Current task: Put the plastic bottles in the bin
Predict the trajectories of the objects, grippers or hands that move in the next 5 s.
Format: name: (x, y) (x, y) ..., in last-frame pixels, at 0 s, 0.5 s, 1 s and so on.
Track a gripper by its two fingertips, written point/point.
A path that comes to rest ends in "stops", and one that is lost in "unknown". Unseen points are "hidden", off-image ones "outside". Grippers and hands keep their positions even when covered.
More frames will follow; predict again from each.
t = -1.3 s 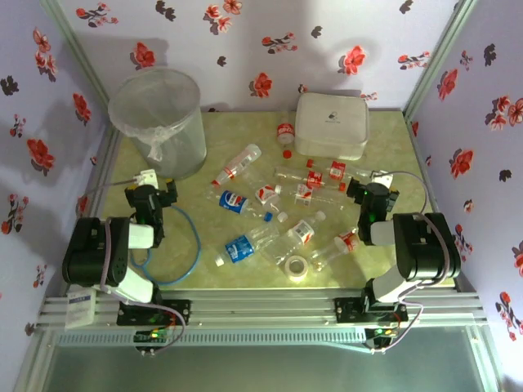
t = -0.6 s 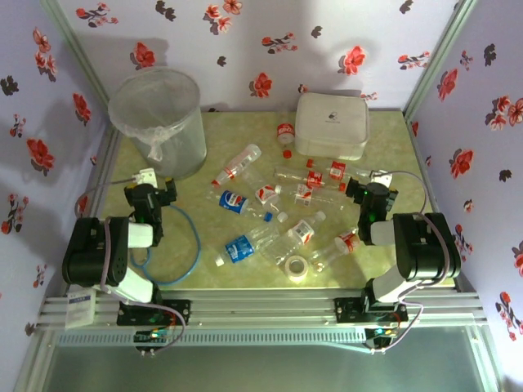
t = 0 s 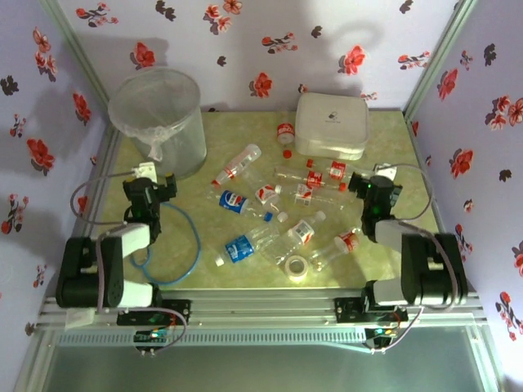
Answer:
clear bottle with red cap and red-yellow label: (336, 247) (336, 247) (336, 246) (336, 245) (324, 210) (308, 183) (302, 176) (300, 175) (273, 129) (188, 71) (158, 88)
robot's left gripper: (137, 180)/(167, 176) (173, 170)/(206, 172) (238, 181)/(266, 195) (254, 180)/(280, 193) (278, 178)/(300, 192) (294, 184)/(312, 195) (294, 185)/(309, 193) (295, 182)/(306, 187) (269, 144)/(280, 148) (170, 77)/(184, 77) (155, 104)/(167, 105)
robot's right gripper: (361, 175)/(389, 183) (373, 188)/(400, 204) (347, 227)/(365, 245) (349, 227)/(359, 238) (341, 180)/(352, 189) (308, 157)/(318, 161) (305, 154)/(314, 157) (305, 154)/(314, 157) (320, 160)/(348, 166) (324, 175)/(353, 182) (327, 188)/(357, 194)

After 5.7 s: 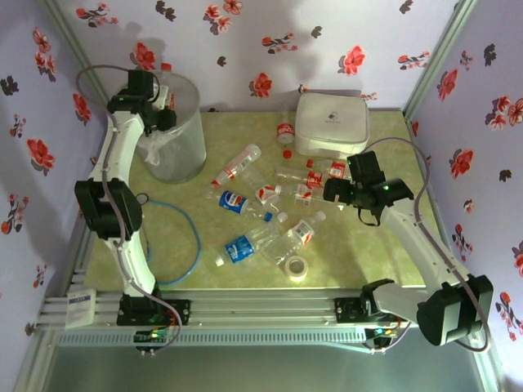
clear bottle with red cap and red-yellow label: (163, 105) (160, 106) (167, 136) stops
clear cola bottle with red cap: (342, 171) (342, 171) (342, 171) (342, 171) (342, 171) (342, 171) (343, 175) (358, 159) (328, 170) (300, 186) (289, 184)
water bottle with white cap and red-white label: (311, 196) (311, 196) (311, 196) (311, 196) (311, 196) (311, 196) (309, 201) (309, 207) stops
robot's left gripper: (159, 122)/(170, 123) (153, 124)/(164, 126) (148, 124)/(170, 126) (145, 114)/(172, 118) (183, 110)/(215, 126) (218, 169)/(246, 184) (220, 162)/(248, 177) (223, 152)/(252, 167) (258, 157)/(280, 174) (282, 176)/(301, 190) (288, 181)/(301, 189)
robot's right gripper: (332, 191)/(363, 197) (331, 191)/(362, 197) (332, 191)/(362, 197) (350, 186)/(377, 201) (365, 188)/(371, 211) (363, 166)/(365, 192) (363, 170)/(364, 187) (381, 151)/(382, 165) (347, 148)/(354, 155) (300, 168)/(307, 171) (296, 159)/(302, 162)

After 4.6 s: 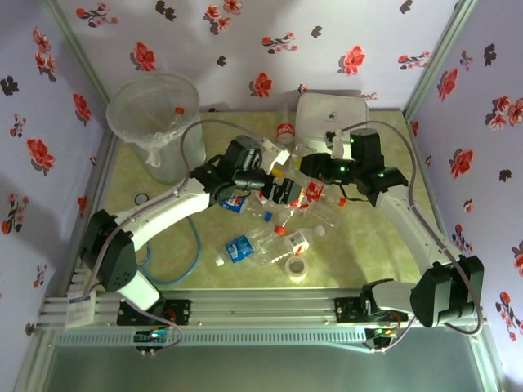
clear cola bottle with red cap: (294, 189) (288, 183) (279, 166) (206, 98) (159, 82) (160, 110) (168, 139) (175, 140) (180, 138) stops
robot's left gripper: (283, 176)/(302, 190) (288, 181)/(300, 188) (278, 170)/(289, 176) (196, 88)/(212, 91) (147, 87)/(162, 85) (163, 127)/(176, 126) (161, 134)/(182, 132) (148, 112)/(177, 111) (156, 96)/(191, 103) (211, 159)/(240, 167) (271, 219)/(287, 235)
robot's right gripper: (298, 166)/(304, 168) (296, 159)/(302, 162) (310, 159)/(327, 167) (322, 169)/(342, 178) (324, 175)/(345, 184) (326, 181)/(348, 190) (326, 182)/(349, 191) (328, 184)/(352, 194) (320, 179)/(344, 189) (312, 168)/(335, 175) (335, 190)/(357, 199)

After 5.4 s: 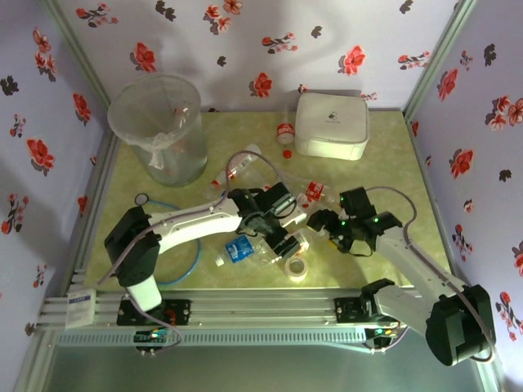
ribbed water bottle with white cap: (289, 246) (289, 247) (285, 247) (284, 246) (284, 245) (284, 243) (282, 221) (283, 211) (281, 207) (278, 202) (272, 178)
robot's left gripper: (277, 229)/(293, 249) (264, 212)/(282, 233) (257, 207)/(275, 229) (256, 206)/(274, 227) (252, 204)/(270, 226) (248, 204)/(266, 225) (267, 197)/(283, 216) (275, 199)/(291, 214) (267, 187)/(284, 197) (277, 197)/(288, 205) (274, 184)/(283, 190)
robot's right gripper: (311, 225)/(328, 240) (301, 223)/(313, 240) (307, 221)/(312, 229) (306, 222)/(316, 234) (302, 222)/(311, 233) (307, 216)/(312, 222) (302, 183)/(308, 188) (286, 167)/(292, 170) (288, 164)/(293, 167) (288, 154)/(292, 157) (296, 148)/(311, 160)

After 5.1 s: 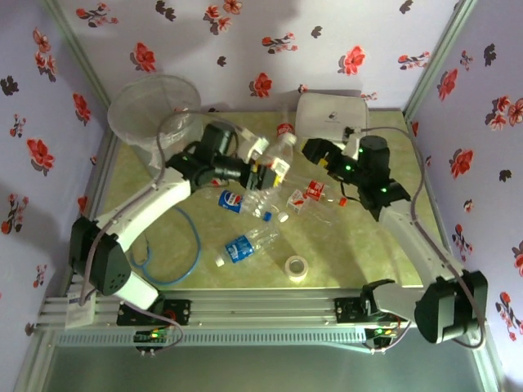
ribbed water bottle with white cap: (271, 175) (213, 114) (168, 96) (157, 129) (157, 129) (156, 134) (156, 133) stops
water bottle with white cap and red-white label: (305, 205) (305, 205) (305, 205) (305, 205) (305, 205) (305, 205) (305, 205) (305, 205) (305, 205) (306, 203) (313, 193)
clear cola bottle with red cap: (311, 188) (311, 188) (311, 188) (311, 188) (311, 188) (311, 188) (311, 188) (311, 188) (311, 188) (312, 186) (319, 178)
robot's left gripper: (269, 173)/(278, 179) (173, 69)/(189, 71) (161, 97)/(175, 99) (151, 106)/(179, 109) (157, 110)/(169, 112) (175, 142)/(183, 143) (173, 135)/(187, 137) (166, 106)/(193, 113) (182, 109)/(215, 126) (213, 154)/(241, 166) (222, 143)/(250, 153)
robot's right gripper: (303, 146)/(319, 158) (311, 164)/(332, 175) (314, 173)/(336, 183) (312, 179)/(335, 189) (312, 178)/(334, 189) (312, 179)/(334, 190) (313, 178)/(335, 189) (319, 172)/(345, 181) (312, 200)/(336, 196) (310, 218)/(335, 213) (315, 216)/(329, 214)

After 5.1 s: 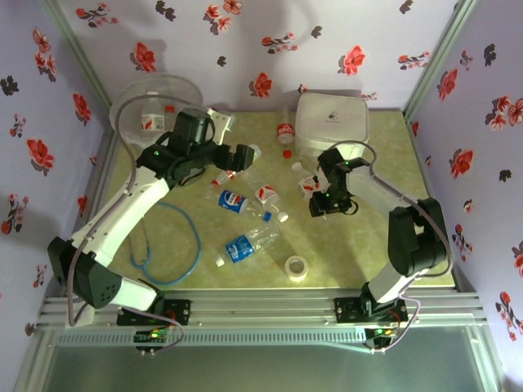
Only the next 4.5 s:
water bottle with white cap and red-white label: (314, 191) (307, 165) (286, 149) (279, 152) (228, 103) (200, 93) (188, 109) (176, 124) (171, 131) (171, 131)
clear cola bottle with red cap: (320, 176) (317, 181) (312, 185) stops
robot's left gripper: (223, 144)/(250, 152) (242, 145)/(264, 146) (273, 160)/(293, 162) (278, 156)/(291, 158) (254, 122)/(267, 123) (162, 68)/(178, 69) (166, 104)/(180, 104) (161, 106)/(184, 107) (161, 112)/(179, 112) (168, 113)/(197, 119)
robot's right gripper: (316, 214)/(330, 212) (305, 190)/(317, 190) (282, 177)/(290, 178) (276, 181)/(283, 181) (278, 186)/(298, 185) (281, 188)/(303, 189) (284, 193)/(308, 192) (285, 192)/(309, 192) (311, 186)/(338, 188) (321, 196)/(346, 187)

